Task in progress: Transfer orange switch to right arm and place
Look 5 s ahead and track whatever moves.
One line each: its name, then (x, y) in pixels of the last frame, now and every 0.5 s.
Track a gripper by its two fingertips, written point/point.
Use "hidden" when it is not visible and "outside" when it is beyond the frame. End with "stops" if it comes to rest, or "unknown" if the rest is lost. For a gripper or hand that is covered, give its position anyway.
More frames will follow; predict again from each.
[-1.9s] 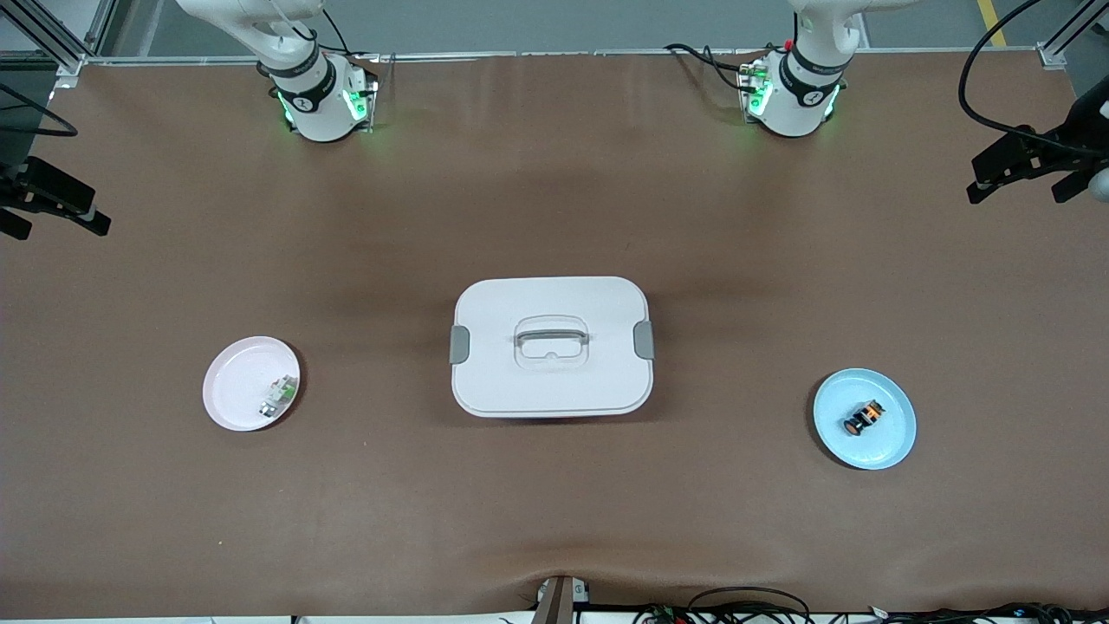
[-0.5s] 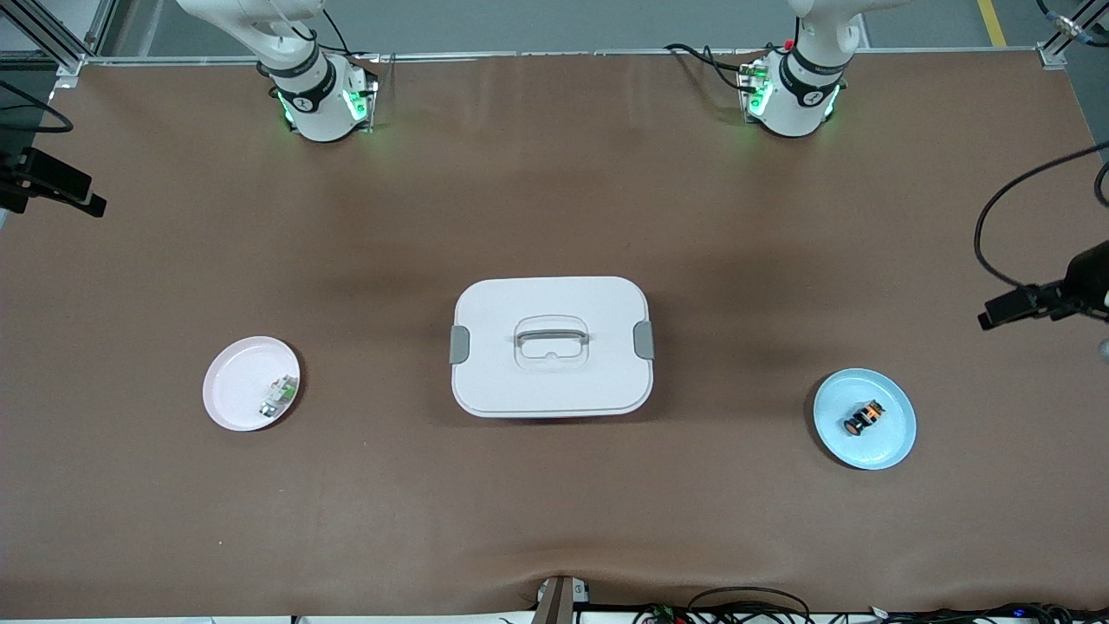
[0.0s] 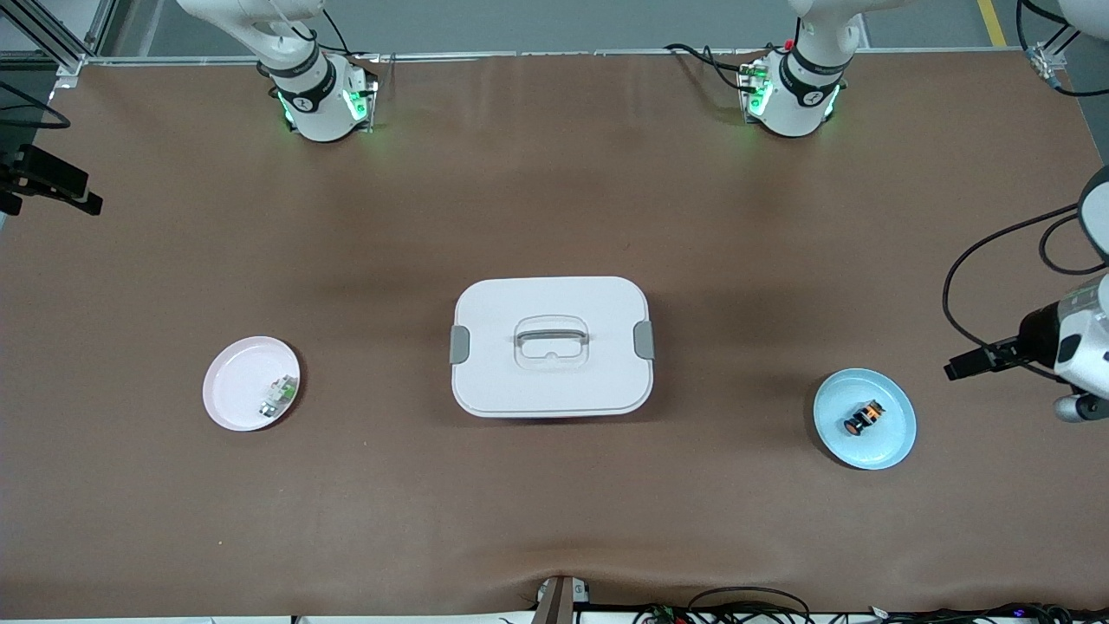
orange and black switch: (863, 418) (863, 418) (863, 418) (863, 418) (863, 418) (863, 418) (863, 418) (865, 417) (868, 416) (850, 402) (807, 372)
robot's left gripper: (949, 375)/(1003, 360) (909, 404)/(956, 383) (888, 420)/(928, 394) (872, 436)/(910, 411) (860, 435)/(897, 410) (855, 433)/(891, 408) (851, 431)/(886, 406) (851, 428)/(882, 406) (855, 429)/(881, 409) (845, 418)/(871, 395) (797, 392)/(822, 365)
robot's right gripper: (22, 208)/(97, 208) (19, 207)/(94, 207) (6, 206)/(81, 208) (3, 206)/(78, 208) (3, 206)/(78, 208) (1, 205)/(75, 208) stops

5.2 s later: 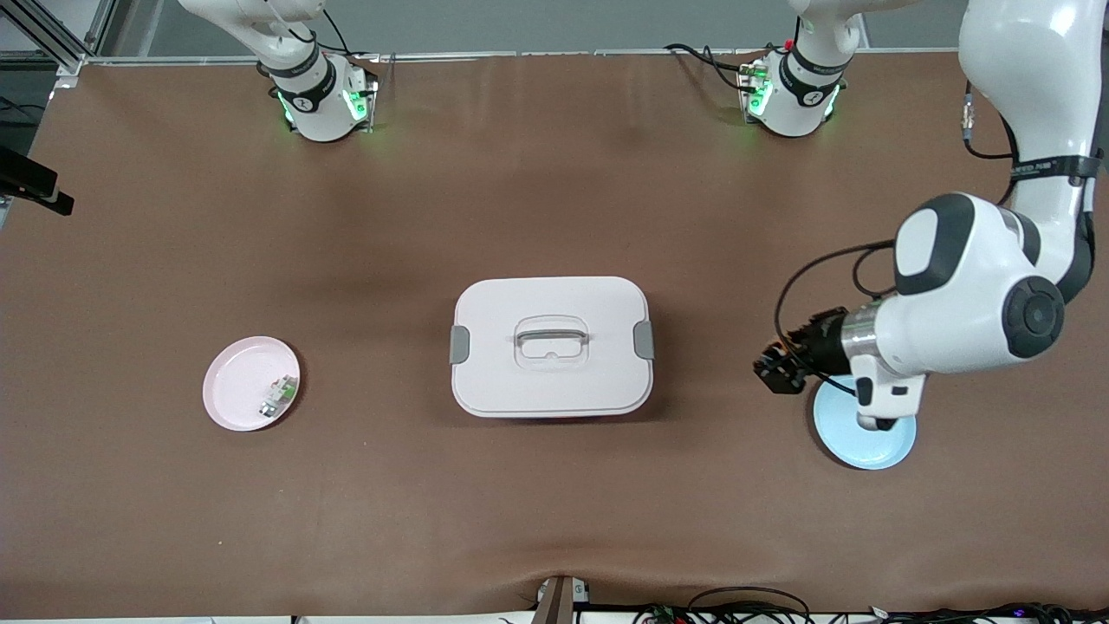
orange and black switch: (778, 354) (708, 324) (638, 294) (596, 280) (580, 279) (577, 278) (573, 279) (569, 279) (565, 279) stops
robot's left gripper: (761, 372)/(785, 342) (679, 332)/(700, 297) (611, 308)/(628, 269) (582, 305)/(596, 265) (573, 303)/(585, 262) (568, 302)/(581, 261) (564, 303)/(577, 262) (559, 304)/(572, 264) (555, 307)/(567, 267) (551, 306)/(564, 266) (546, 302)/(559, 262)
robot's right gripper: outside/(69, 208) outside/(63, 208) outside/(67, 211) (28, 221)/(94, 213) (187, 254)/(223, 238) (359, 248)/(398, 234) (469, 256)/(506, 247) (512, 254)/(547, 246) (525, 274)/(561, 270) (536, 282)/(573, 278) (541, 288)/(578, 285)

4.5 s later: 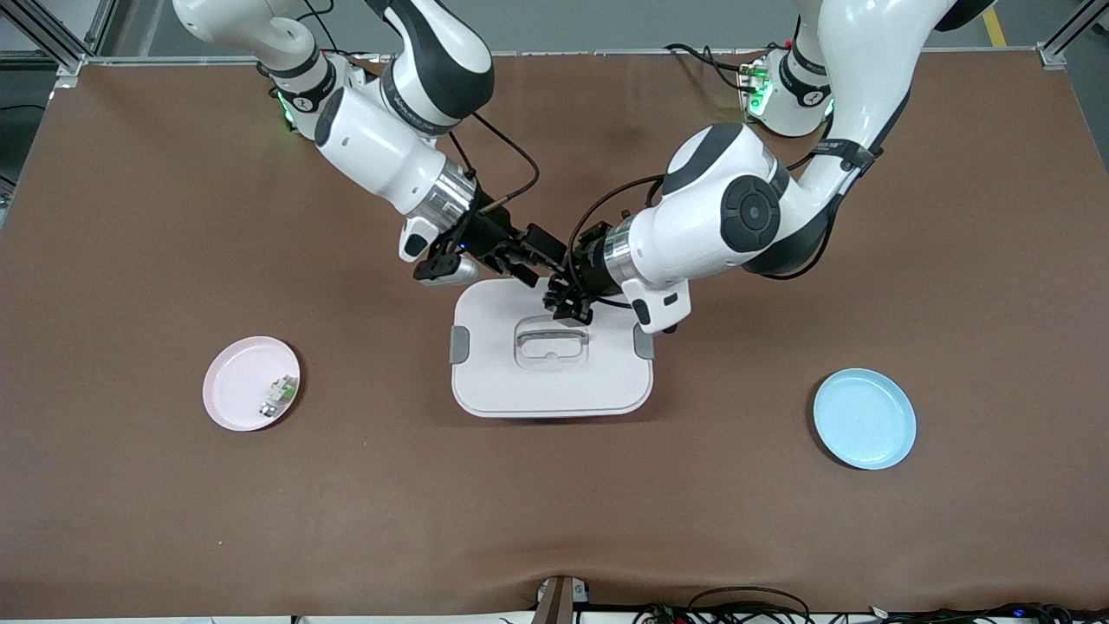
orange and black switch: (560, 279) (557, 279) (555, 279) (553, 279) (552, 279) (550, 281) (534, 296) (462, 317) (354, 334) (305, 348) (260, 362)
robot's left gripper: (551, 306)/(563, 266) (546, 302)/(559, 262) (546, 302)/(558, 262) (544, 300)/(557, 261) (543, 304)/(559, 255) (545, 309)/(562, 255) (571, 316)/(585, 260) (610, 320)/(624, 263) (678, 293)/(711, 244) (741, 281)/(795, 250) (829, 282)/(892, 264)
robot's right gripper: (537, 283)/(574, 279) (541, 288)/(578, 285) (551, 290)/(578, 287) (559, 291)/(576, 288) (561, 290)/(578, 288) (563, 290)/(581, 288) (555, 299)/(574, 295) (468, 325)/(489, 318) (346, 336)/(367, 320) (246, 362)/(261, 339) (215, 381)/(227, 357)

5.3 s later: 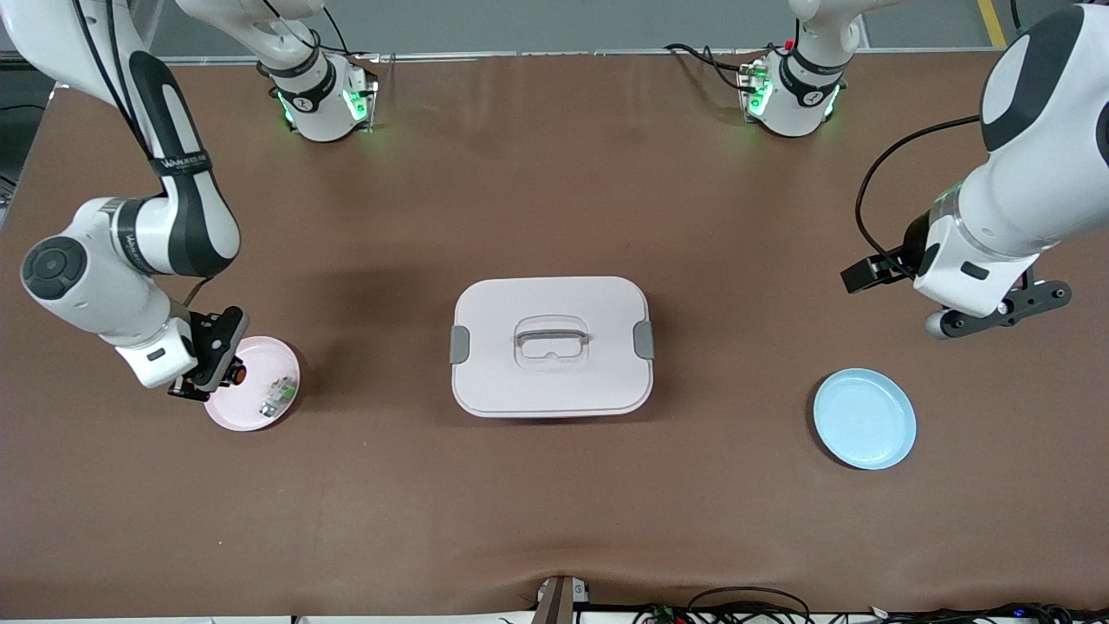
orange and black switch: (230, 371) (237, 375) (243, 379) stops
robot's left gripper: (852, 285)/(917, 265) (890, 281)/(961, 266) (922, 245)/(999, 236) (921, 224)/(995, 217) (921, 219)/(995, 212) (922, 218)/(996, 213) (918, 216)/(992, 214) (916, 212)/(990, 212) (932, 209)/(1008, 211) (939, 206)/(1016, 208) (938, 202)/(1015, 204)
robot's right gripper: (222, 386)/(233, 364) (218, 392)/(227, 372) (232, 393)/(240, 373) (238, 393)/(246, 374) (235, 402)/(254, 363) (226, 398)/(248, 354) (188, 378)/(226, 335) (146, 348)/(201, 328) (87, 313)/(149, 310) (64, 297)/(125, 298) (39, 268)/(106, 268)

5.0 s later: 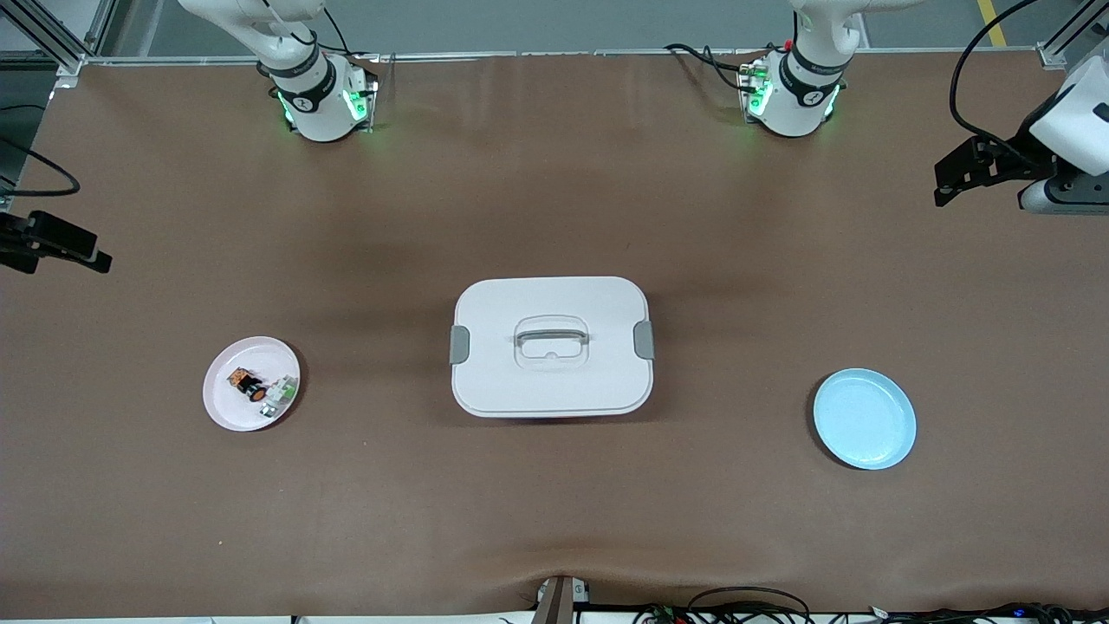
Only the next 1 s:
robot's right gripper: (37, 266)/(105, 266) (23, 254)/(94, 252) (2, 250)/(79, 247)

